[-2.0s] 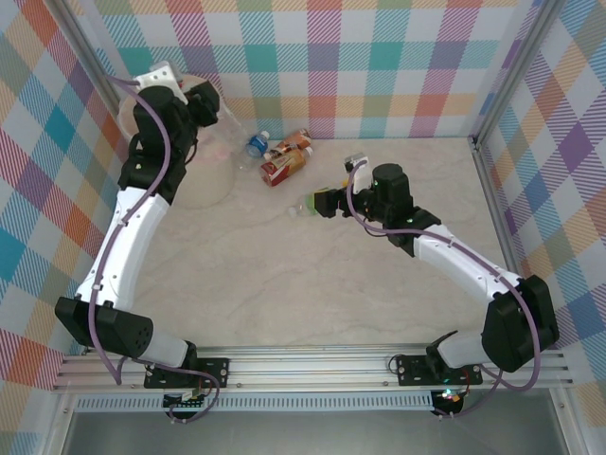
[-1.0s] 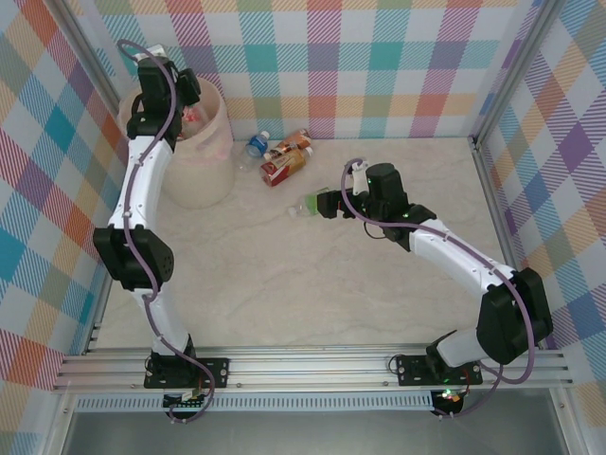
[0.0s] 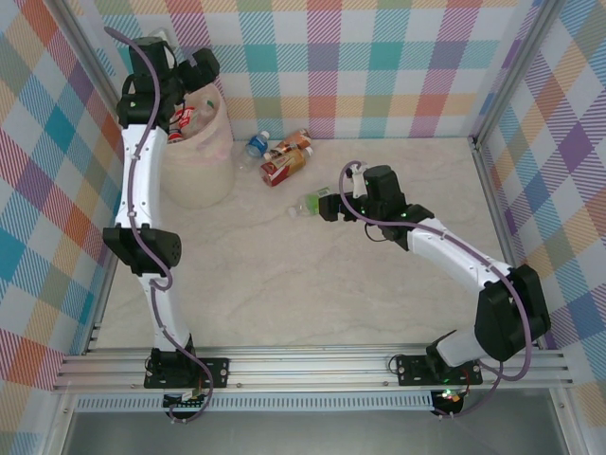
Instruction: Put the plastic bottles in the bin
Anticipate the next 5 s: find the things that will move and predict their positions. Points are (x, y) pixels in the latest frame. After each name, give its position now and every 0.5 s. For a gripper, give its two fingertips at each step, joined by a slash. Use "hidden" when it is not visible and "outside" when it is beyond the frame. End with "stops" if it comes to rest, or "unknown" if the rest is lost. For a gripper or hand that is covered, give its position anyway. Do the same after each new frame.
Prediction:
green-label bottle: (313, 203) (313, 203) (313, 203) (313, 203) (314, 202) (318, 196) (296, 138) hidden hidden hidden hidden
robot's left gripper: (177, 77)/(208, 60) (216, 93)/(247, 80) (281, 107)/(314, 115) (312, 172)/(335, 193) (307, 190)/(326, 210) (313, 198)/(325, 209) (295, 130)/(312, 138) (205, 64)/(228, 64) (135, 75)/(156, 70) (113, 92)/(147, 81) (118, 97)/(153, 82)
robot's right gripper: (322, 203)/(352, 197) (330, 195)/(361, 196) (357, 193)/(388, 201) (375, 193)/(406, 204) (376, 193)/(407, 205) (375, 194)/(407, 205) (358, 193)/(387, 198) (354, 195)/(382, 200) stops

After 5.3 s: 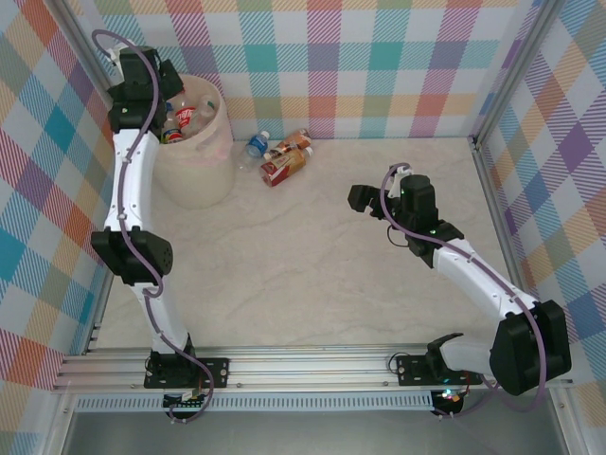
amber tea bottle with red label: (285, 167) (285, 167) (285, 167) (285, 167) (285, 167) (286, 167) (287, 167) (289, 166) (293, 140) (265, 102) (178, 75)
robot's left gripper: (127, 90)/(163, 72) (188, 84)/(225, 72) (251, 86)/(286, 81) (281, 123)/(312, 121) (277, 140)/(305, 150) (269, 159)/(295, 171) (271, 170)/(291, 180) (275, 175)/(291, 183) (281, 153)/(299, 160) (260, 122)/(282, 127) (168, 105)/(194, 100)
robot's right gripper: (354, 190)/(382, 195) (357, 187)/(385, 193) (358, 189)/(386, 195) (362, 191)/(391, 198) (361, 193)/(391, 200) (363, 194)/(392, 202) (362, 195)/(391, 204) (362, 195)/(391, 204) (353, 191)/(380, 198) (347, 189)/(372, 194) (347, 186)/(373, 192)

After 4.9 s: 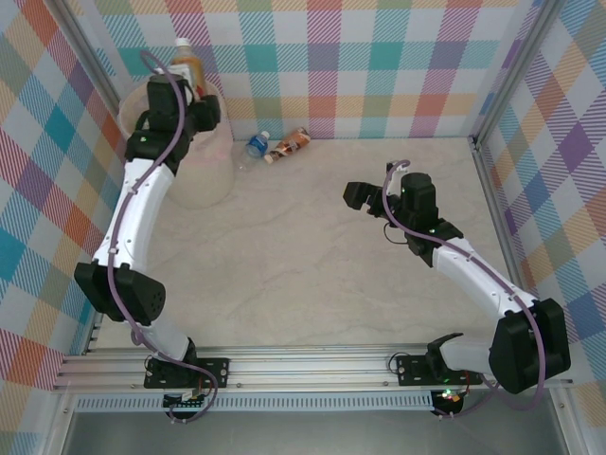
amber tea bottle with red label: (189, 74) (134, 79) (164, 121) stops
robot's left gripper: (182, 106)/(208, 102) (129, 111)/(153, 101) (135, 118)/(169, 104) (158, 110)/(179, 100) (171, 120)/(189, 110) (208, 95)/(236, 86) (261, 117)/(296, 119) (262, 144)/(293, 149) (255, 142)/(284, 149) (238, 143)/(266, 149) (239, 157)/(266, 159)

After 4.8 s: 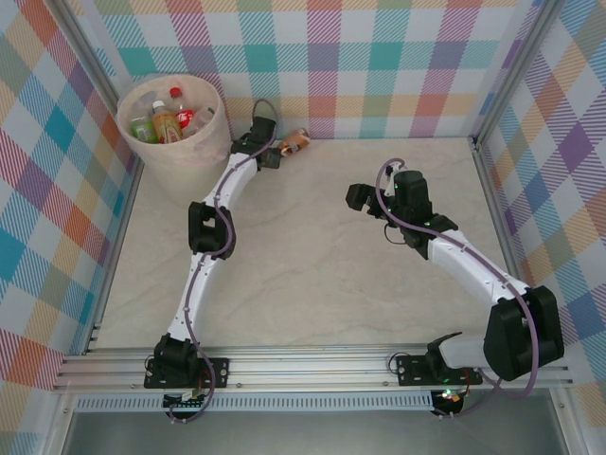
blue-label water bottle: hidden hidden hidden hidden (276, 144) (300, 166) (307, 173) (300, 177) (297, 181) (282, 170) (252, 125)
robot's left gripper: (240, 152)/(268, 156) (243, 162)/(267, 164) (247, 163)/(274, 159) (251, 130)/(276, 120) (266, 135)/(289, 127) (295, 159)/(319, 155) (277, 173)/(300, 158) (285, 179)/(309, 166) (291, 185)/(307, 182) (281, 191)/(298, 188) (256, 144)/(273, 139)
robot's right gripper: (352, 191)/(381, 198) (350, 191)/(378, 199) (348, 192)/(376, 201) (345, 191)/(372, 199) (332, 176)/(359, 181) (333, 151)/(358, 158) (313, 162)/(328, 172) (311, 175)/(322, 187) (331, 169)/(349, 179) (345, 176)/(367, 182) (337, 175)/(359, 175)

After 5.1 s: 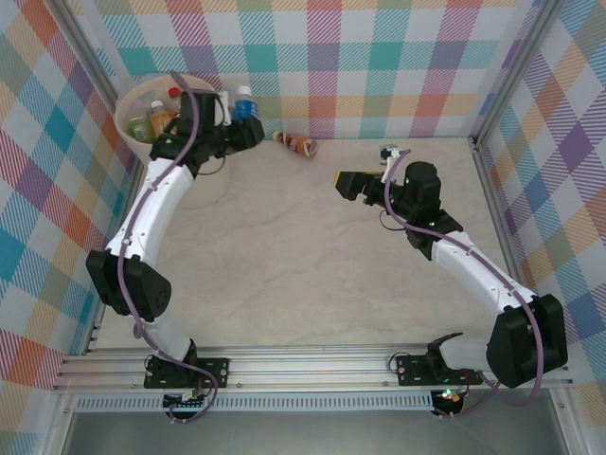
blue-label water bottle: (246, 116) (173, 86) (158, 97) (175, 104) (180, 105) (185, 105) (187, 106) hidden (184, 104) stops
robot's left gripper: (242, 136)/(259, 130) (165, 108)/(184, 98) (147, 112)/(168, 105) (155, 114)/(189, 105) (163, 100)/(194, 87) (166, 103)/(196, 87) (163, 110)/(194, 93) (219, 116)/(250, 106) (268, 138)/(295, 126) (275, 167)/(298, 151) (274, 156)/(294, 138)
robot's right gripper: (336, 174)/(358, 174) (337, 176)/(360, 176) (338, 177)/(361, 179) (337, 178)/(361, 180) (336, 175)/(361, 179) (336, 178)/(360, 183) (336, 176)/(360, 182) (338, 175)/(363, 182) (320, 162)/(344, 171) (317, 150)/(334, 162) (318, 135)/(325, 142)

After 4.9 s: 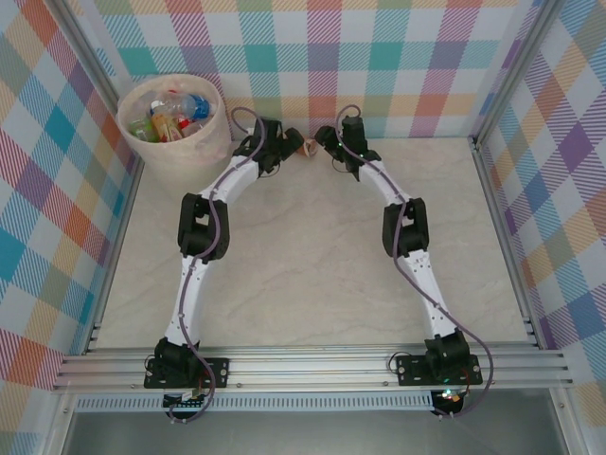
brown coffee bottle: (296, 144) (295, 144) (288, 147) (275, 152) (267, 154) (270, 156) (270, 150) (220, 102) (155, 86) (148, 98) hidden
robot's left gripper: (275, 158)/(296, 140) (278, 156)/(297, 139) (281, 155)/(299, 138) (263, 166)/(284, 150) (256, 164)/(271, 156) (261, 167)/(274, 161) (265, 169)/(280, 165) (206, 133)/(226, 128) (155, 120)/(173, 109) (152, 134)/(173, 116) (154, 131)/(183, 105)
robot's right gripper: (318, 134)/(326, 142) (318, 141)/(323, 147) (303, 150)/(306, 153) (284, 161)/(288, 164) (285, 154)/(295, 158) (299, 158)/(321, 165) (324, 150)/(350, 158) (334, 152)/(361, 160) (335, 159)/(363, 166) stops

